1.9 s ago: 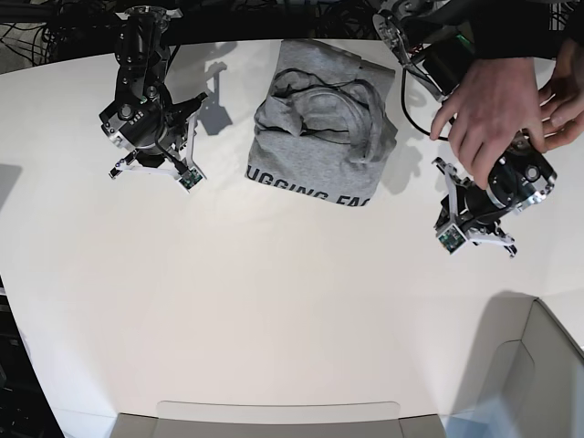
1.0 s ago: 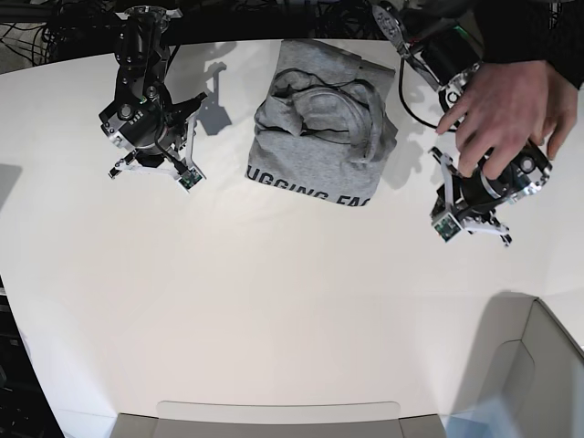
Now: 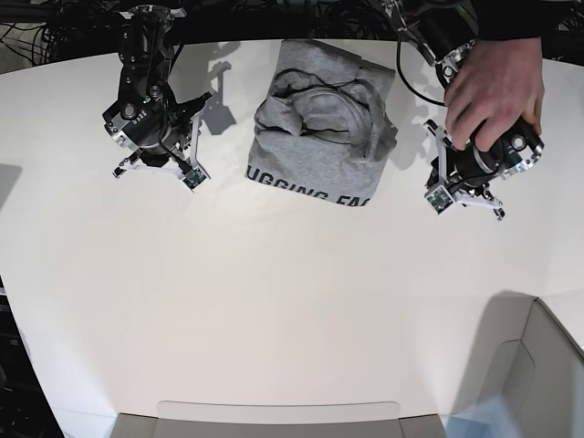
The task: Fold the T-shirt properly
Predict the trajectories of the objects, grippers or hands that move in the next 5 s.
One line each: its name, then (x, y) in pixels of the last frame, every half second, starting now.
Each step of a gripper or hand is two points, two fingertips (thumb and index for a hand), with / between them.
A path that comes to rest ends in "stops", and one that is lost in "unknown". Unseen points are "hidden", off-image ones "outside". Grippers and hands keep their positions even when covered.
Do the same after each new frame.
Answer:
bitten red apple: hidden hidden hidden hidden hidden (571, 78) (561, 91) (558, 99) stops
hand on the left: (532, 125)/(482, 149) (523, 112)/(472, 137) (527, 110)/(474, 134) outside outside outside outside outside (501, 28)/(488, 18) (508, 33)/(496, 30) (516, 38)/(497, 64)
hand on the right: (538, 134)/(527, 117) (525, 112)/(516, 100) (527, 110)/(517, 99) outside outside (582, 71)/(557, 61) (573, 94)/(554, 72) (582, 99)/(574, 76) outside outside outside
robot's left gripper: (484, 216)/(477, 214) (474, 207)/(467, 206) (474, 204)/(467, 202) (472, 191)/(465, 190) (471, 184)/(464, 182) (469, 174)/(462, 173) (469, 175)/(462, 173) (469, 174)/(462, 173) (505, 174)/(498, 174) stops

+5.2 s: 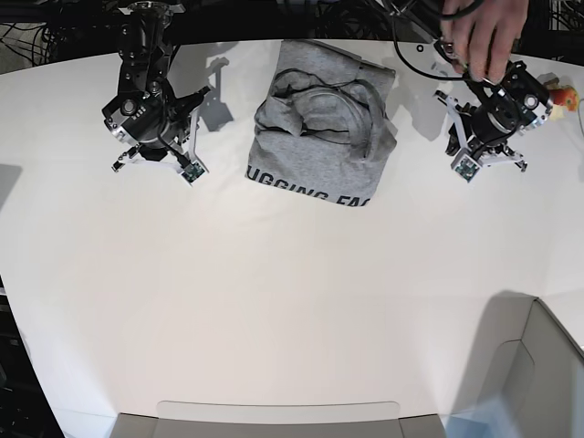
hand on the left: (517, 38)/(495, 82) (512, 47)/(478, 95) (506, 44)/(478, 89) (506, 45)/(480, 89) (506, 45)/(480, 89) (507, 45)/(482, 96) (509, 46)/(484, 104) (511, 47)/(487, 112) (511, 48)/(491, 111) (510, 49)/(479, 112) (508, 51)/(462, 113)
robot's left gripper: (505, 171)/(499, 171) (501, 159)/(495, 158) (498, 152)/(491, 152) stops
robot's right gripper: (177, 137)/(167, 144) (177, 134)/(167, 141) (178, 134)/(167, 141) (178, 134)/(167, 141) (178, 134)/(167, 141) (178, 134)/(167, 141) (178, 134)/(167, 141) (178, 134)/(167, 141) (178, 134)/(167, 141) (153, 154)/(142, 160) (182, 187)/(170, 192)

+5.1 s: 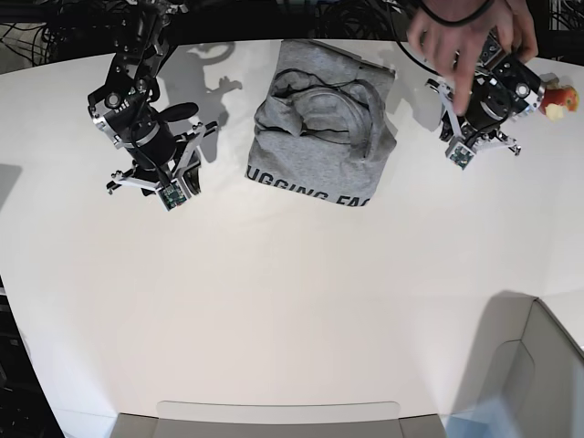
hand on the left: (507, 51)/(459, 113) (504, 43)/(450, 92) (501, 35)/(441, 71) (497, 26)/(433, 50) (499, 30)/(435, 55) (505, 38)/(449, 39) (507, 44)/(435, 60) (508, 48)/(432, 63) (516, 57)/(435, 66) (531, 73)/(441, 82) (548, 96)/(464, 111)
hand on the right: (522, 60)/(516, 47) (502, 57)/(493, 48) (482, 54)/(470, 49) (463, 51)/(447, 50) (462, 56)/(452, 59) (466, 63)/(454, 60) (467, 64)/(456, 65) (467, 64)/(456, 64) (468, 62)/(453, 65) (468, 66)/(448, 73) (469, 83)/(448, 80)
robot's right gripper: (192, 196)/(180, 202) (207, 223)/(194, 229) (206, 232)/(192, 238) (206, 228)/(192, 233) (205, 235)/(191, 241) (207, 244)/(193, 249) (207, 251)/(193, 256) stops

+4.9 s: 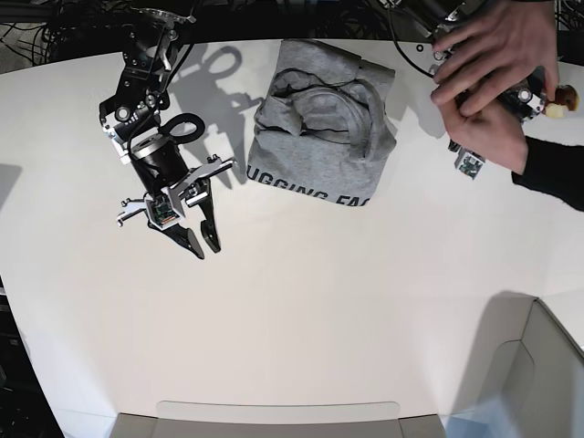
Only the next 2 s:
hand on the left: (551, 99)/(465, 113) (535, 82)/(458, 102) (519, 64)/(450, 90) (506, 48)/(442, 77) (505, 41)/(436, 54)
hand on the right: (469, 84)/(447, 80) (468, 81)/(451, 79) (467, 77)/(454, 77) (466, 73)/(457, 73) (463, 62)/(456, 62)
robot's right gripper: (208, 250)/(195, 255) (208, 250)/(195, 255) (208, 249)/(195, 254) (210, 241)/(198, 246) (215, 230)/(203, 234)

